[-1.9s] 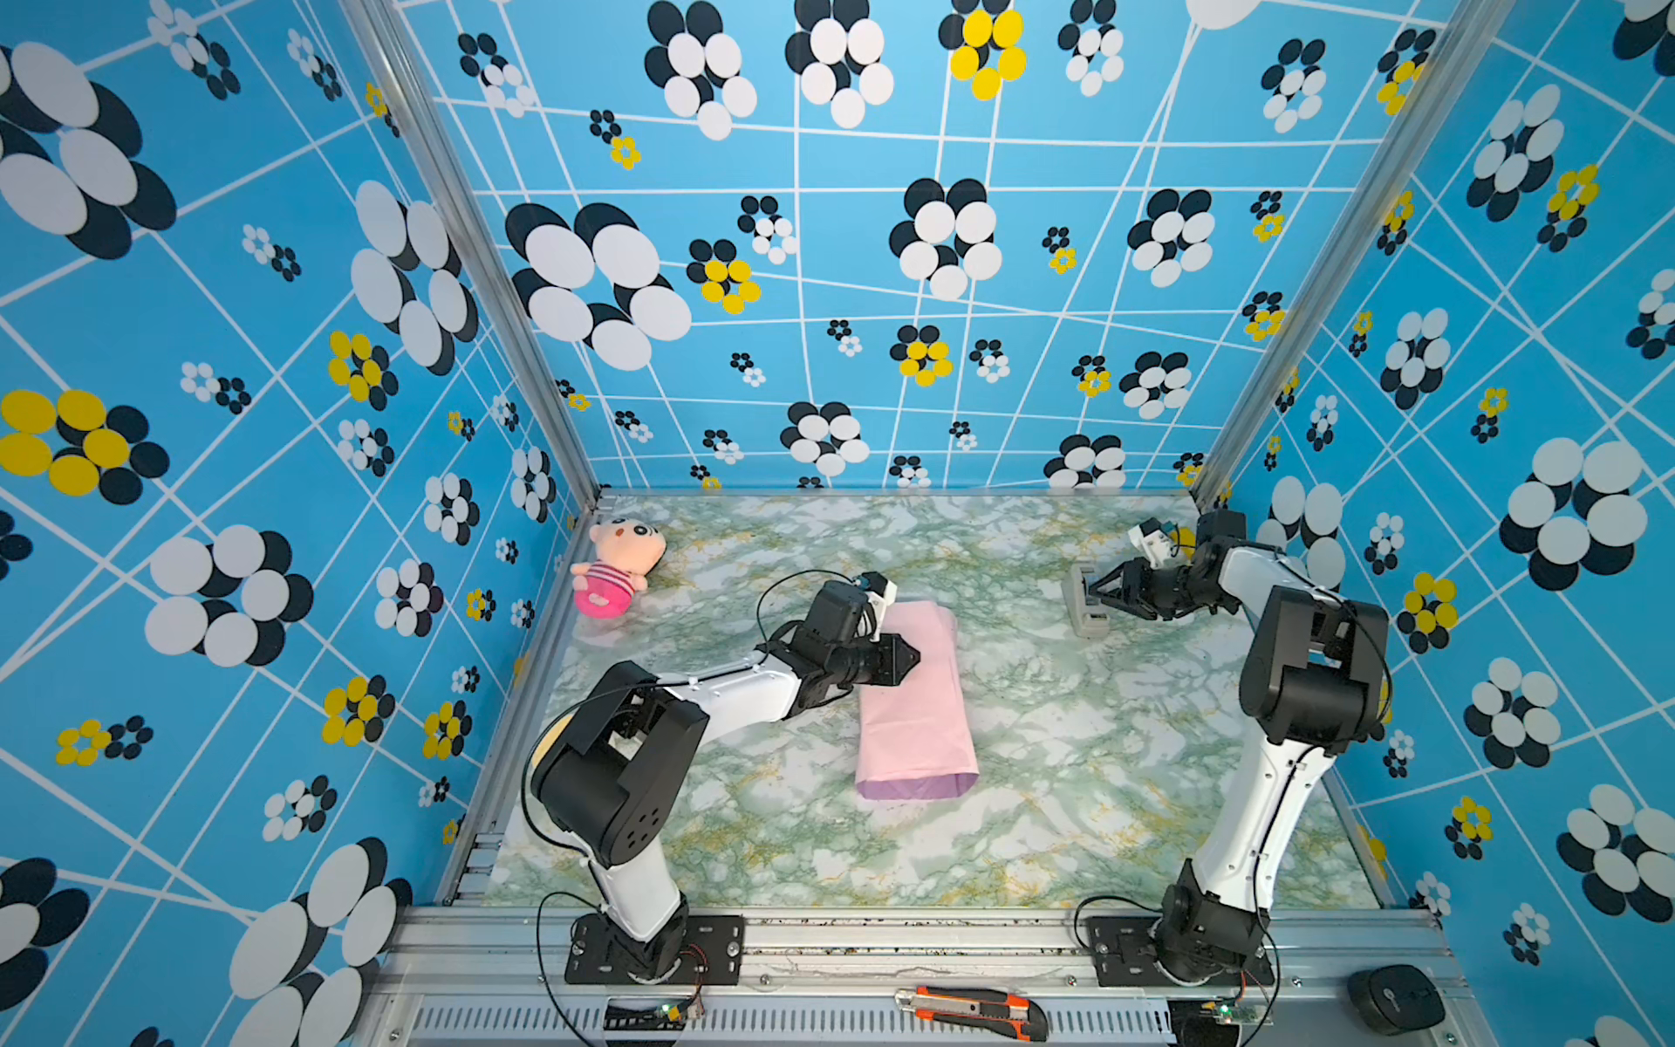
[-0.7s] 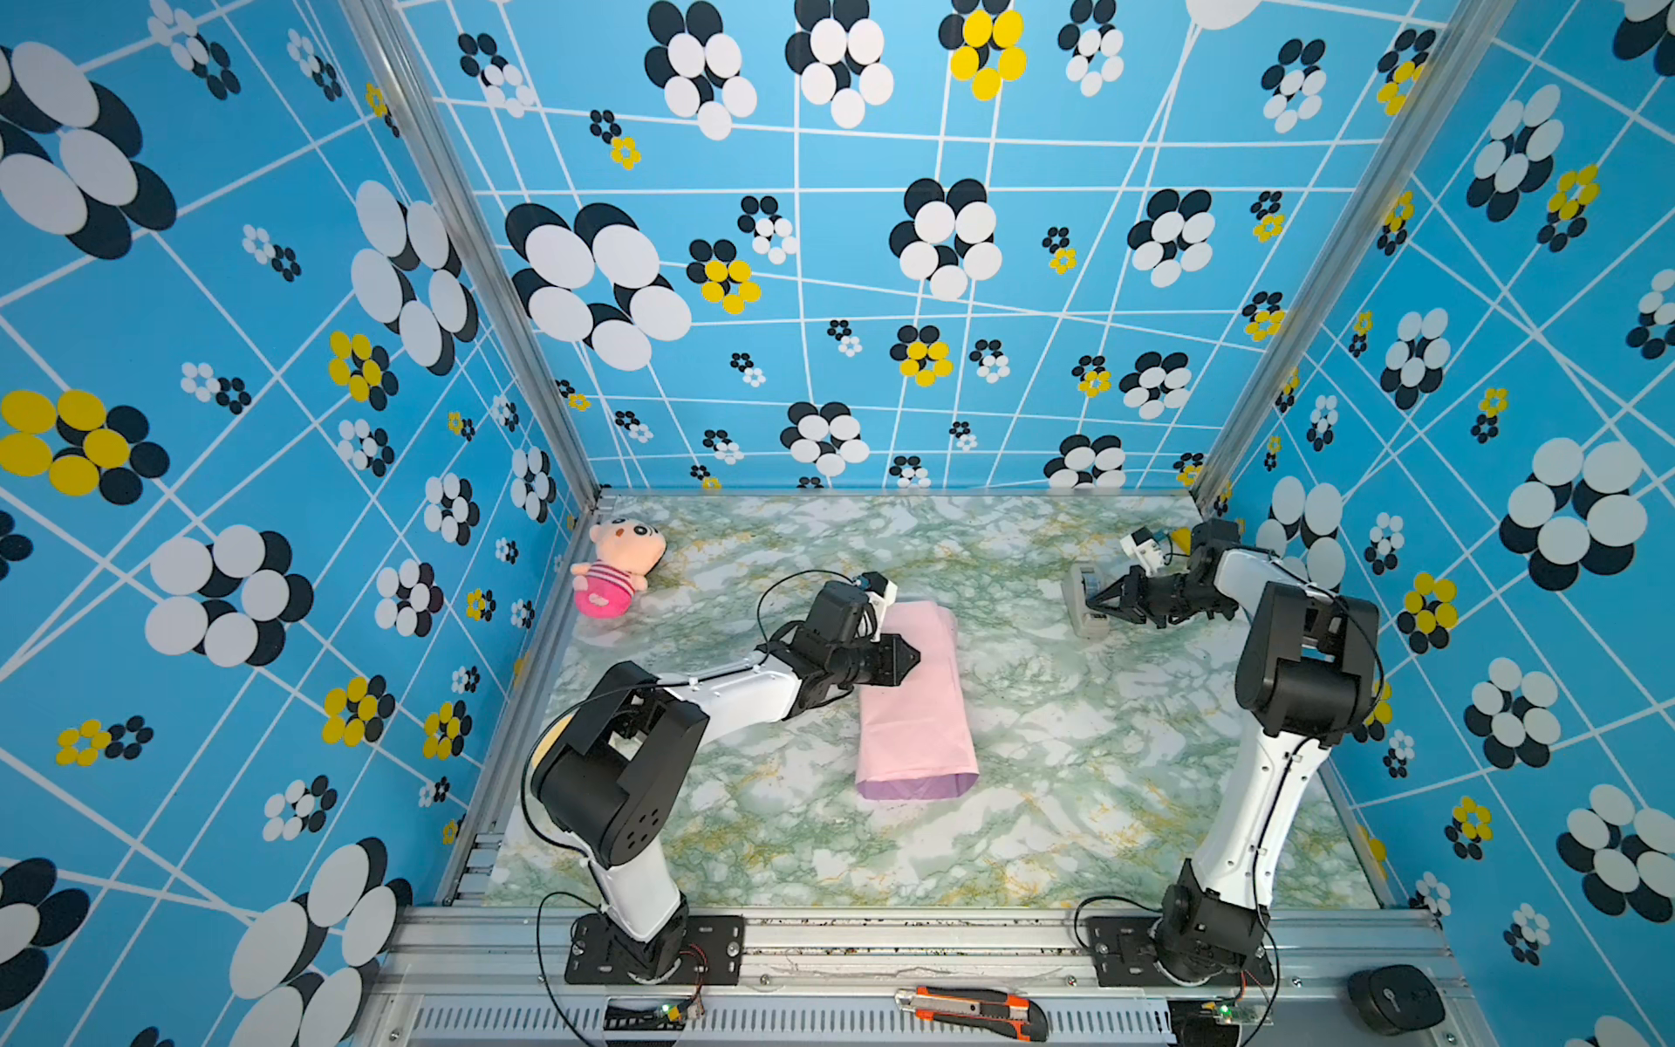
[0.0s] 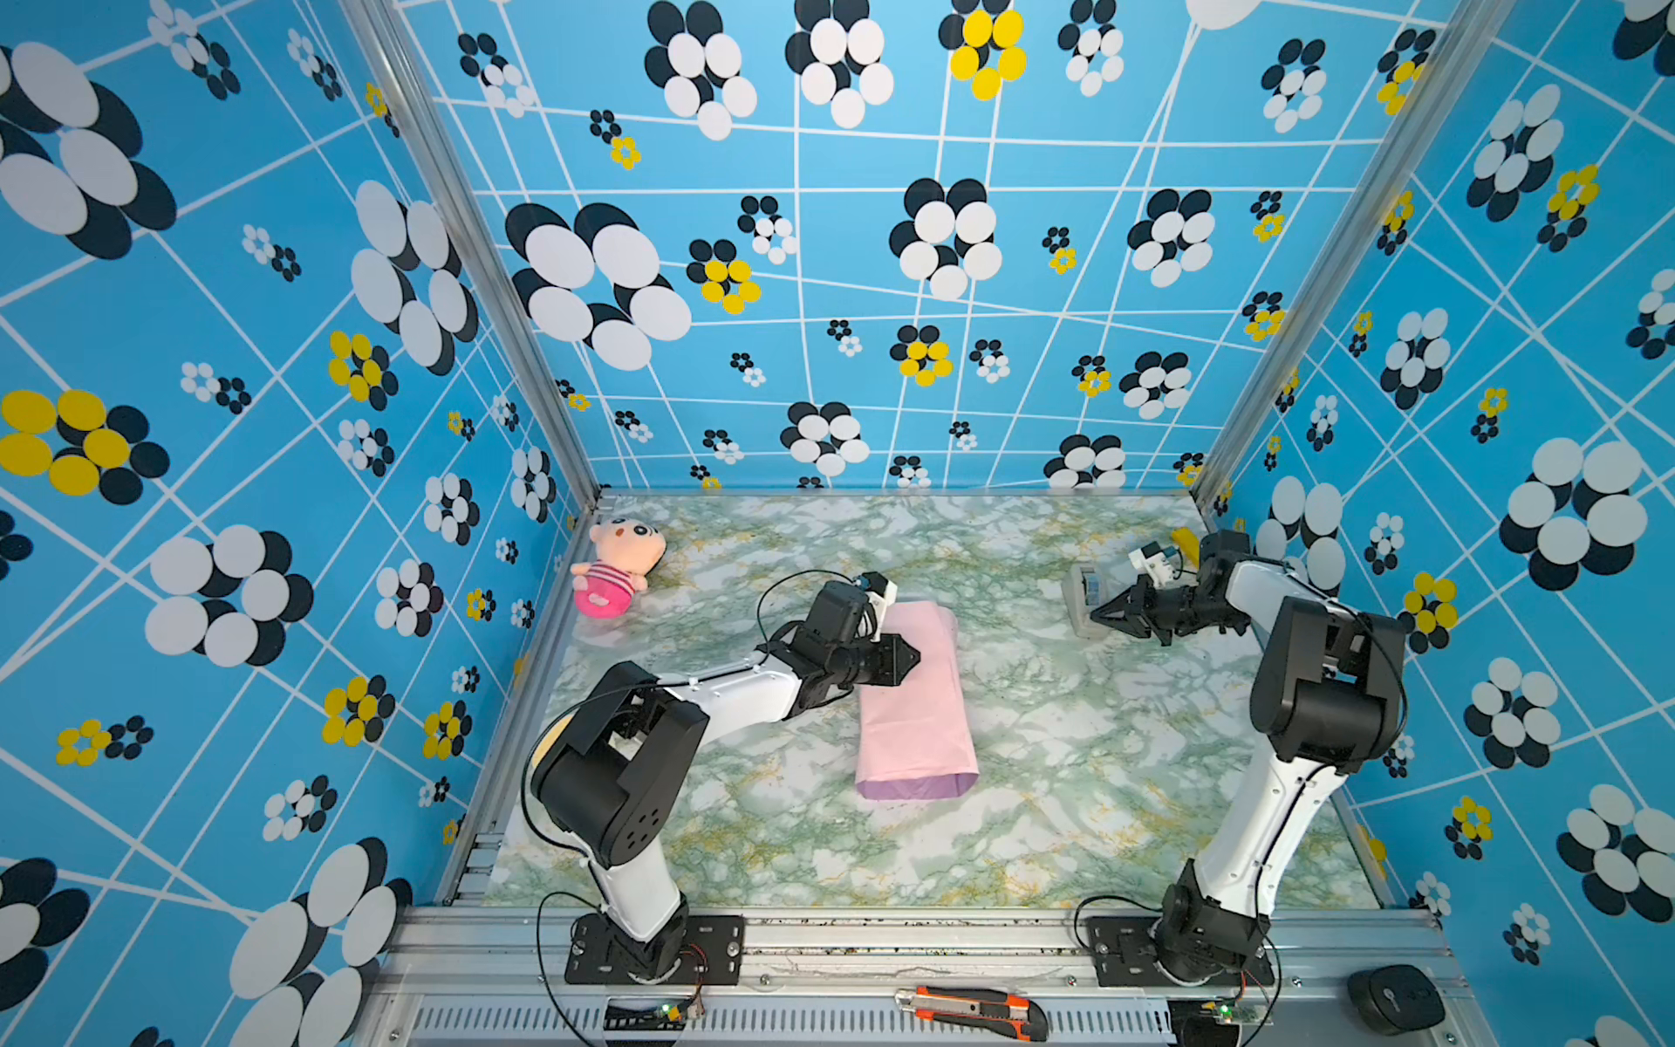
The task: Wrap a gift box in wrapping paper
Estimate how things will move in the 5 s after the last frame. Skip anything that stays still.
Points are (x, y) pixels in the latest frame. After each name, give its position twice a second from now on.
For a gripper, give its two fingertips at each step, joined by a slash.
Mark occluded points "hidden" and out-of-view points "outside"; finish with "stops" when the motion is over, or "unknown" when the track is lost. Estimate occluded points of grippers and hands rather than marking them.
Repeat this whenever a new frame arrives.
small piece of clear tape: (1089, 607) (1095, 620) (1098, 626) (1095, 635) (1090, 647) (1068, 647) (979, 647) (968, 652) (958, 665) stops
robot's right gripper: (1092, 615)/(1092, 616) (1099, 633)/(1099, 633) (1102, 636)/(1102, 636) (1095, 647)/(1096, 647) (1090, 652)/(1090, 653) (1094, 655)/(1094, 655) (988, 658)/(988, 658) (979, 670)/(980, 670) (965, 675)/(965, 675) (975, 685)/(975, 685) (963, 674)/(963, 674)

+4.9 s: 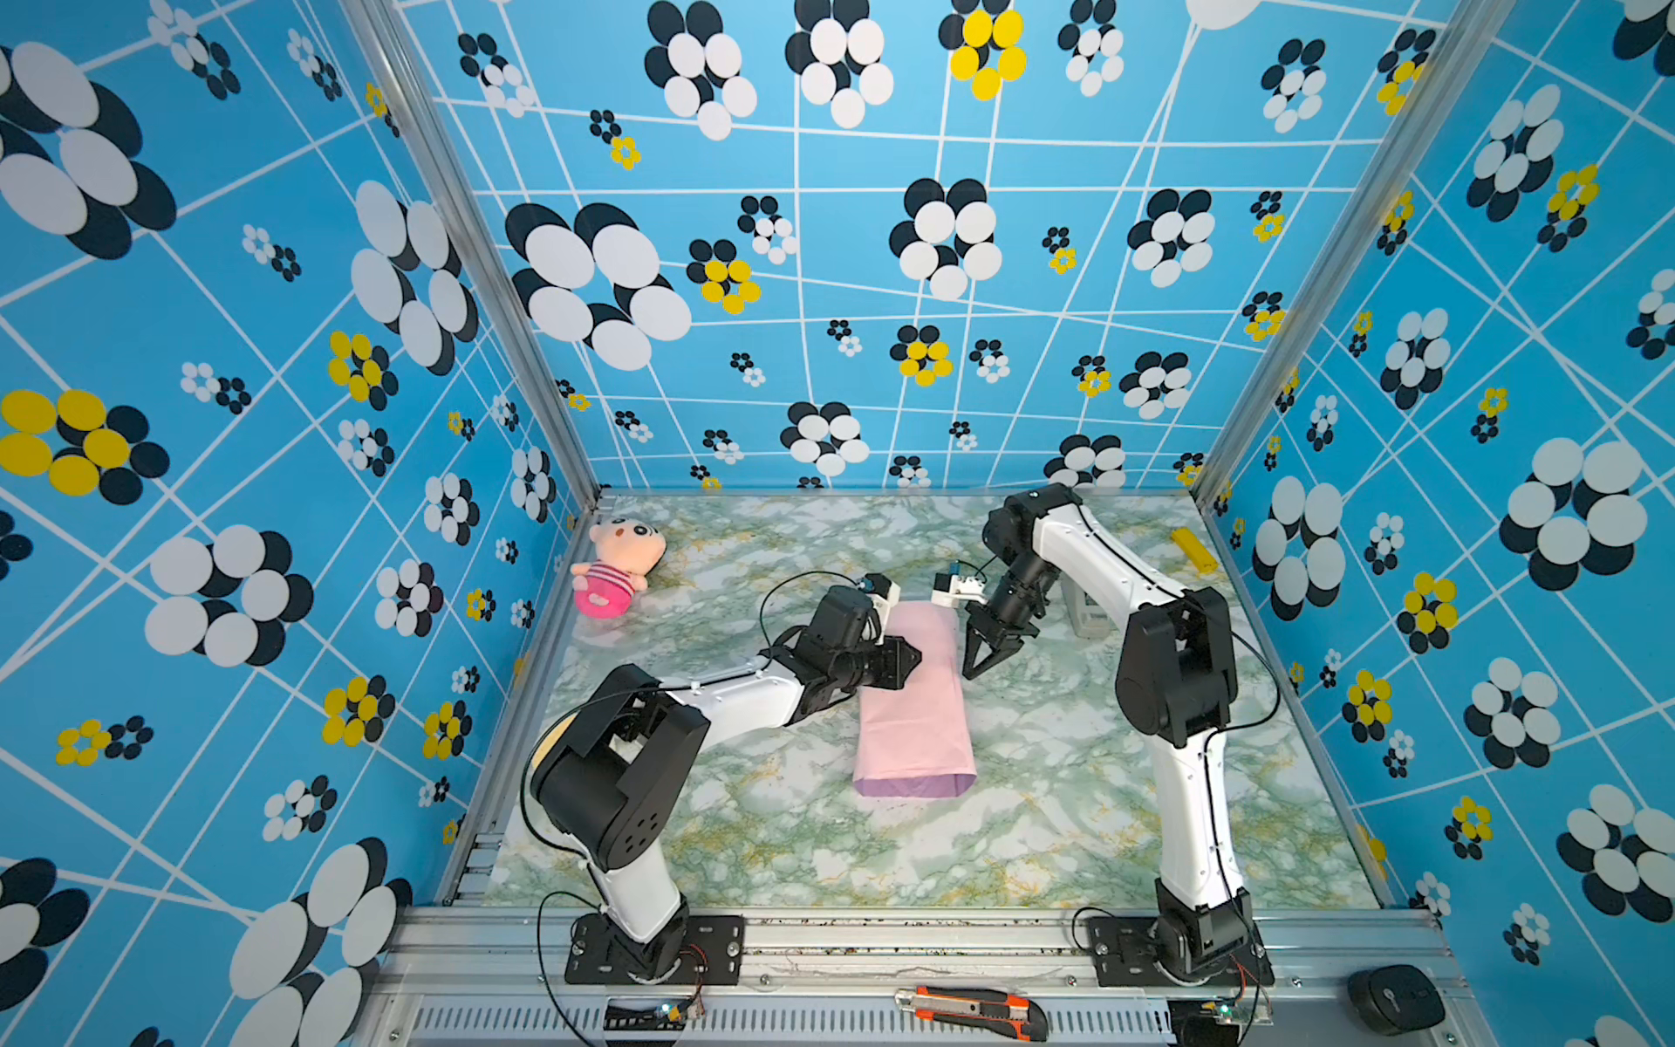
robot's right gripper: (968, 677)/(968, 677) (955, 663)/(956, 663) (955, 664)/(955, 664) (956, 665)/(957, 665) (957, 670)/(957, 670) (956, 672)/(964, 670) (958, 668)/(973, 665) (976, 636)/(1005, 641) (939, 656)/(973, 669) (938, 658)/(974, 670) (922, 626)/(963, 633)

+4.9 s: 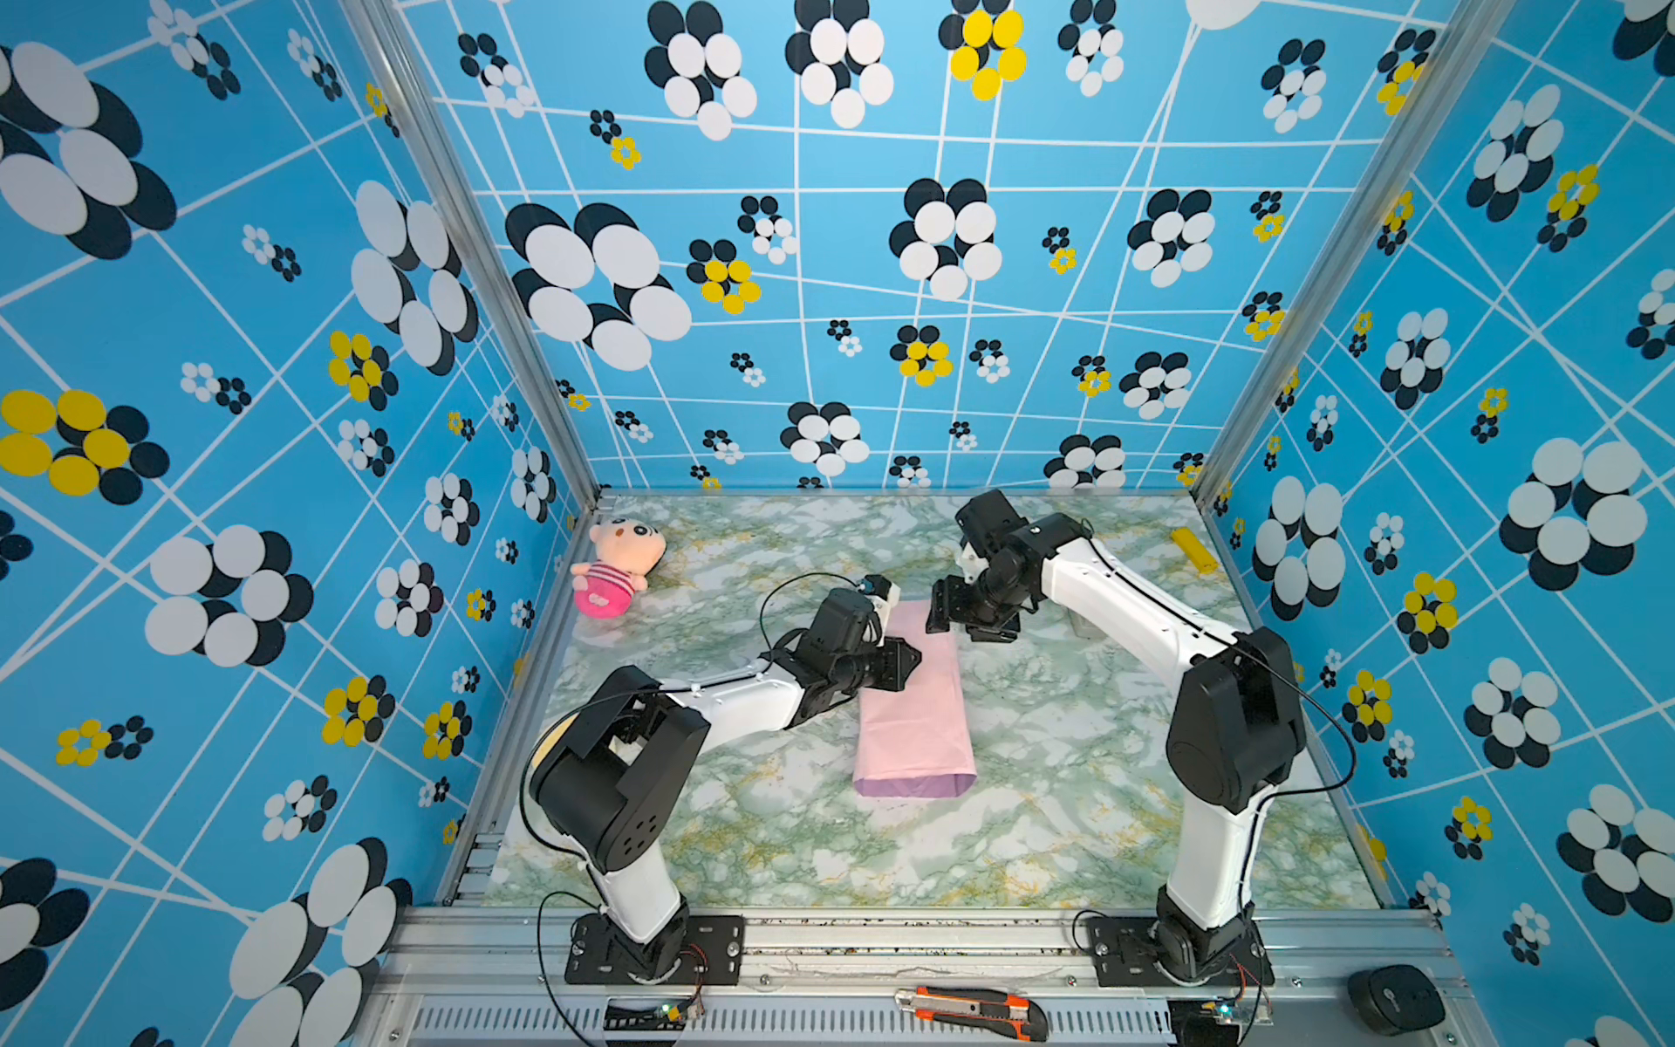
robot's left gripper: (908, 658)/(917, 659) (908, 658)/(917, 659) (908, 658)/(917, 659) (908, 658)/(917, 659) (908, 658)/(917, 659) (907, 658)/(917, 659) (907, 658)/(917, 659) (886, 658)/(913, 659) (830, 671)/(862, 660) (862, 683)/(891, 675) (865, 681)/(896, 673)
robot's right gripper: (929, 629)/(971, 638) (934, 649)/(976, 657) (932, 662)/(966, 672) (929, 662)/(959, 670) (927, 668)/(950, 675) (929, 663)/(963, 674) (925, 666)/(958, 677) (924, 663)/(961, 675) (919, 644)/(972, 662) (902, 657)/(951, 675) (911, 670)/(966, 683)

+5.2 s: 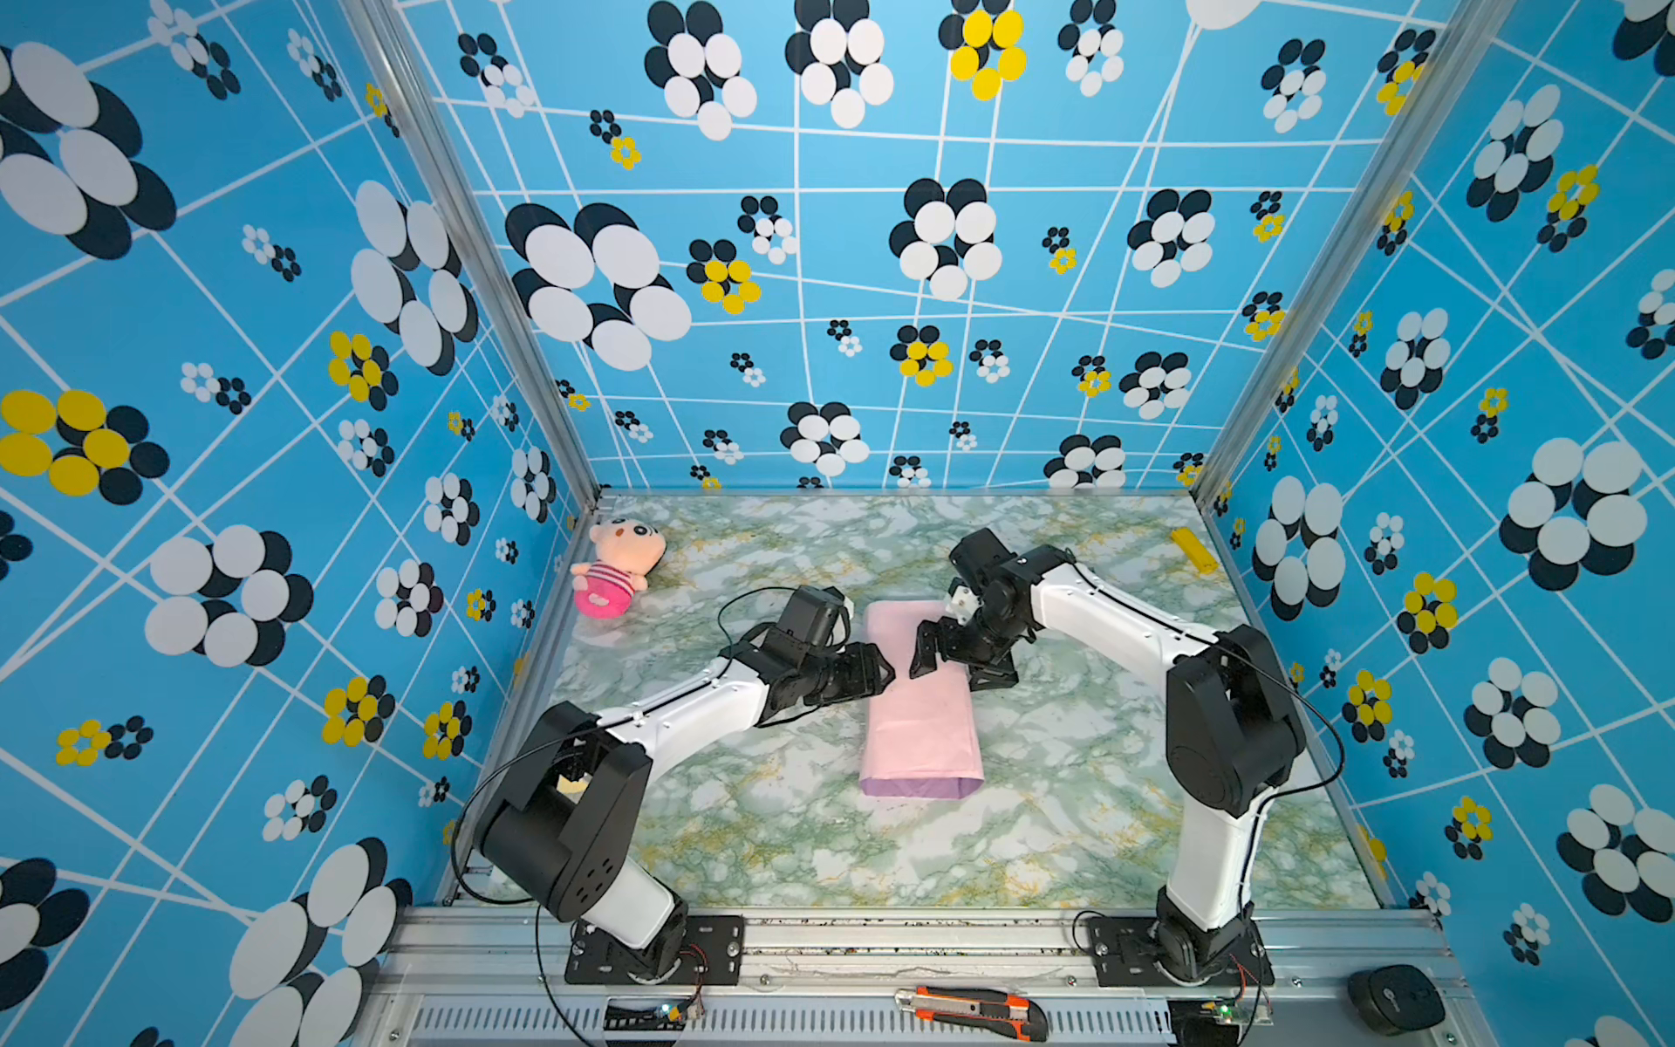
robot's left gripper: (859, 682)/(893, 673) (853, 691)/(887, 681) (855, 692)/(888, 682) (858, 704)/(890, 695) (856, 708)/(889, 698) (856, 708)/(889, 698) (851, 704)/(882, 694) (858, 697)/(884, 688) (870, 680)/(889, 675) (860, 640)/(891, 632) (827, 660)/(858, 651)
robot's right gripper: (913, 675)/(969, 687) (924, 710)/(981, 724) (930, 734)/(964, 743) (921, 741)/(975, 754) (932, 752)/(968, 761) (941, 757)/(970, 765) (937, 675)/(987, 687) (927, 680)/(958, 685) (933, 663)/(958, 668) (935, 633)/(984, 644) (940, 639)/(985, 654)

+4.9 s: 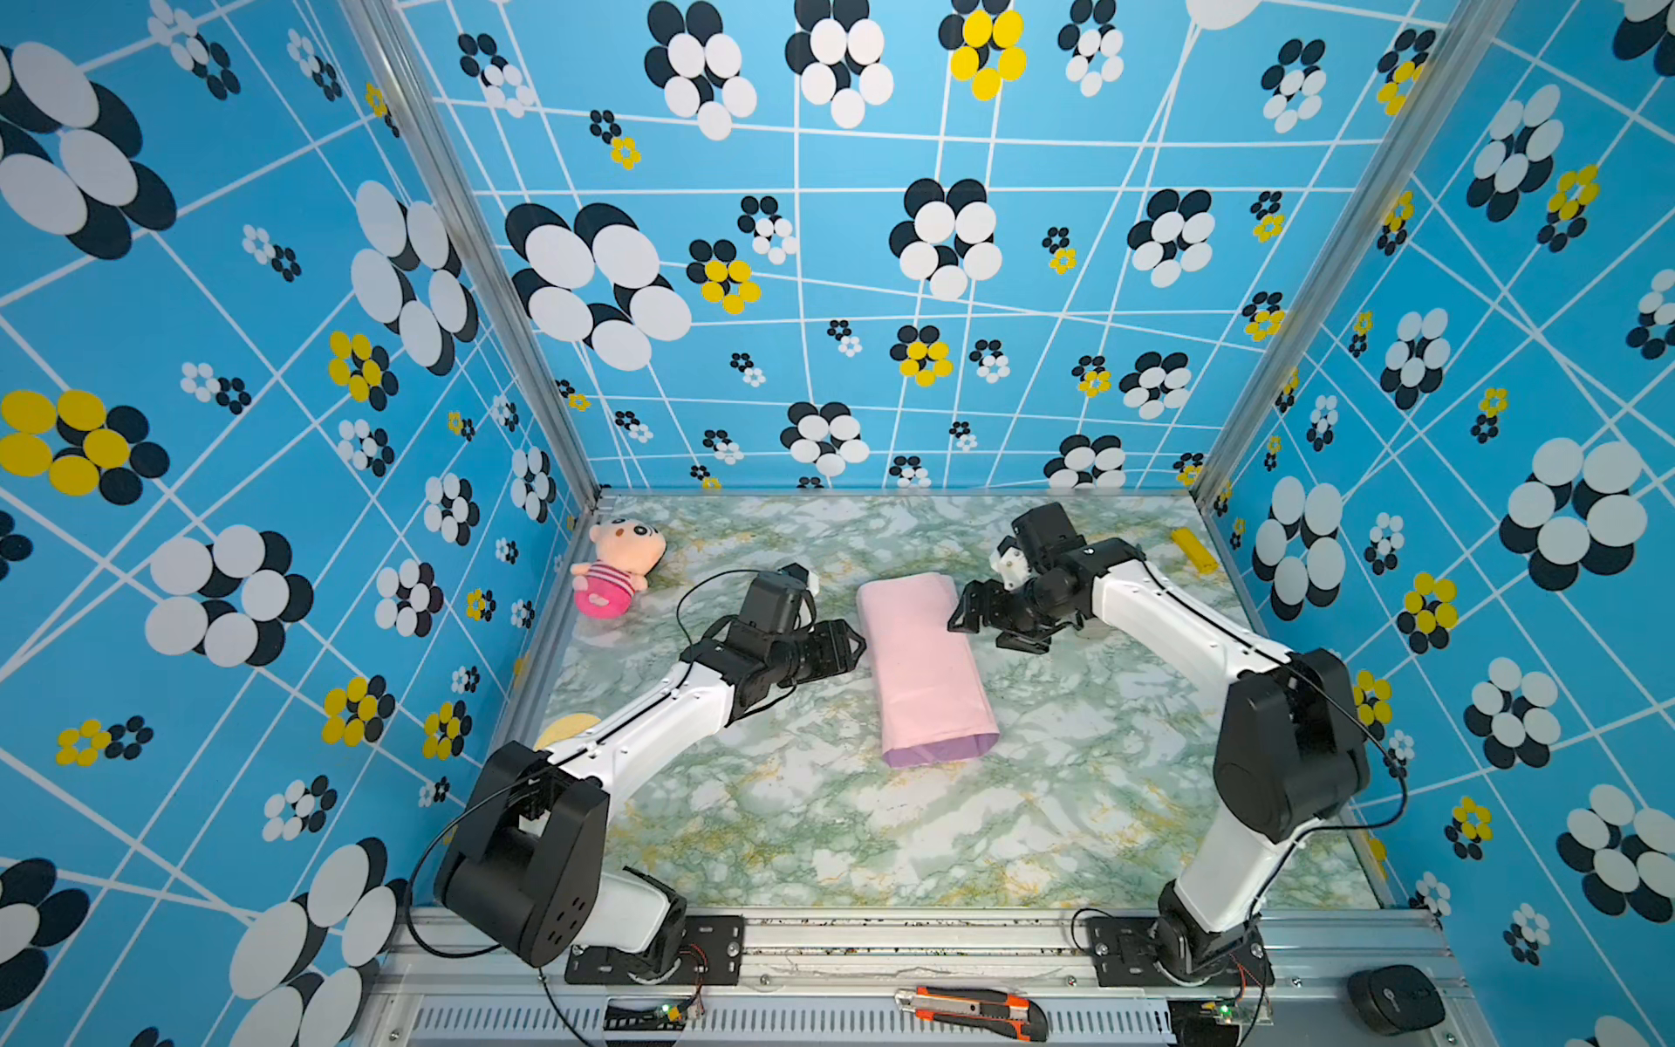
robot's left gripper: (831, 651)/(863, 642) (821, 657)/(853, 651) (840, 644)/(875, 646) (847, 666)/(882, 661) (866, 658)/(901, 656) (850, 639)/(886, 682) (826, 633)/(860, 674) (839, 643)/(869, 684) (849, 647)/(872, 694) (913, 634)/(923, 688) (935, 658)/(938, 708)
robot's right gripper: (951, 626)/(996, 642) (912, 654)/(955, 668) (936, 650)/(979, 668) (928, 656)/(969, 676) (948, 660)/(989, 676) (967, 677)/(999, 635) (932, 710)/(935, 652) (928, 709)/(925, 658) (923, 708)/(917, 666) (938, 698)/(957, 642) (999, 675)/(1047, 666)

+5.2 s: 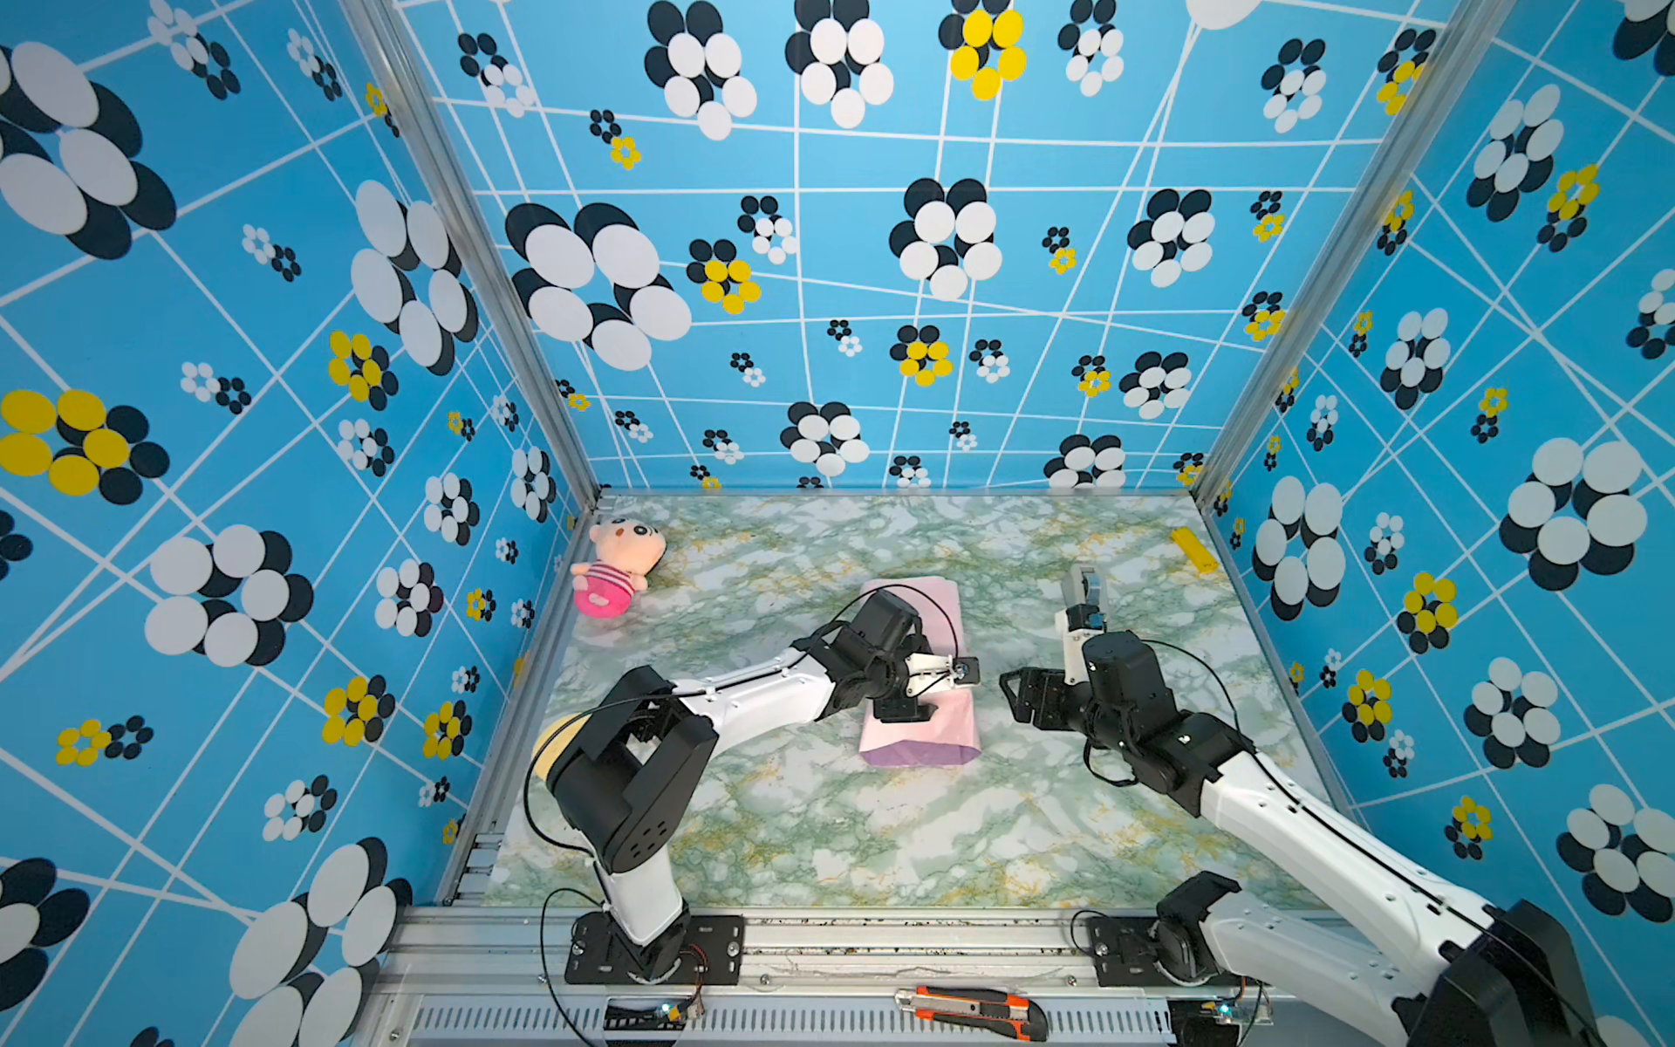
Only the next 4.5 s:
robot's right gripper: (1002, 679)/(1048, 682) (969, 692)/(1013, 699) (957, 710)/(987, 717) (953, 720)/(976, 723) (959, 717)/(992, 725) (972, 710)/(999, 718) (961, 713)/(978, 716) stops

